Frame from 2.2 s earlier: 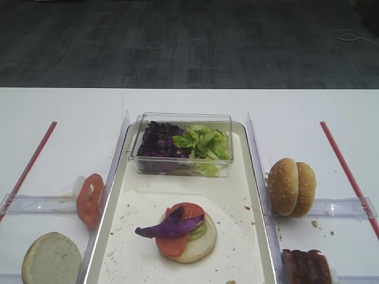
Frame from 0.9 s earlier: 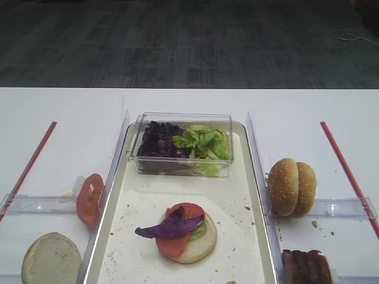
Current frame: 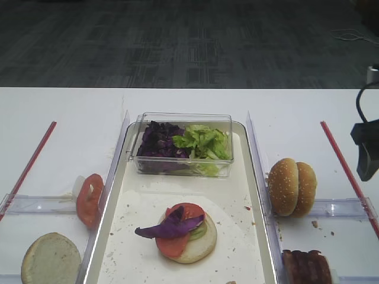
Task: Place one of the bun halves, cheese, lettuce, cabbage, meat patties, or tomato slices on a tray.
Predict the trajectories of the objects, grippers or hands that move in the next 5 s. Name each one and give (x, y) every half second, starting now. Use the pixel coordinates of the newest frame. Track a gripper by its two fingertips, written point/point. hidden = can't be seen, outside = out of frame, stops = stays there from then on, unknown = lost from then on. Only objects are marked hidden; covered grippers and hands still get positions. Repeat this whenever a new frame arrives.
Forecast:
sesame bun top: (283, 187) (283, 187) (283, 187) (283, 187) (283, 187) (282, 187) (281, 187) (282, 181) (253, 169) (206, 157) (159, 145)
robot's right gripper: (373, 178)/outside (360, 157)/outside (318, 163)/(366, 161) (263, 173)/(309, 167) (261, 181)/(295, 177) (266, 182)/(293, 178) (268, 187)/(284, 184) (271, 184)/(284, 182) (275, 172)/(289, 170) (210, 168)/(222, 169) (147, 132)/(158, 138)

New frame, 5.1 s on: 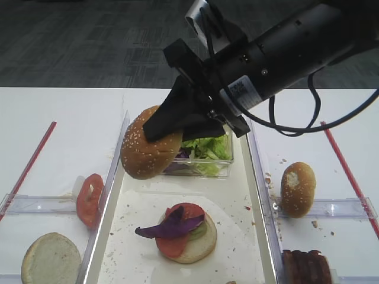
sesame bun top: (152, 143) (162, 167) (173, 191) (182, 211) (182, 218) (188, 224) stops
robot's right gripper: (144, 132)/(156, 139) (149, 154)/(159, 161) (178, 185)/(186, 191) (179, 204)/(187, 210) (178, 208)/(189, 218) (178, 203)/(200, 220) (183, 201)/(206, 220) (195, 193)/(217, 213) (198, 191)/(219, 211) (196, 145)/(218, 167) (197, 114)/(220, 139)

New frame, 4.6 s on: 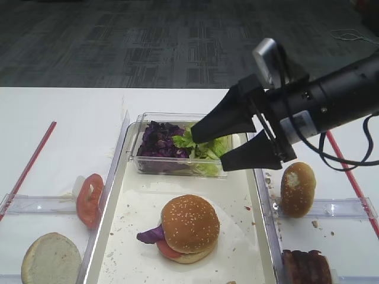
robot's right gripper: (196, 138)/(218, 161) (197, 114)/(220, 139) (219, 139)/(247, 152) (253, 152)/(285, 152) (284, 160)/(317, 151) (314, 140)/(352, 139) (356, 156)/outside (371, 161)/outside outside outside outside

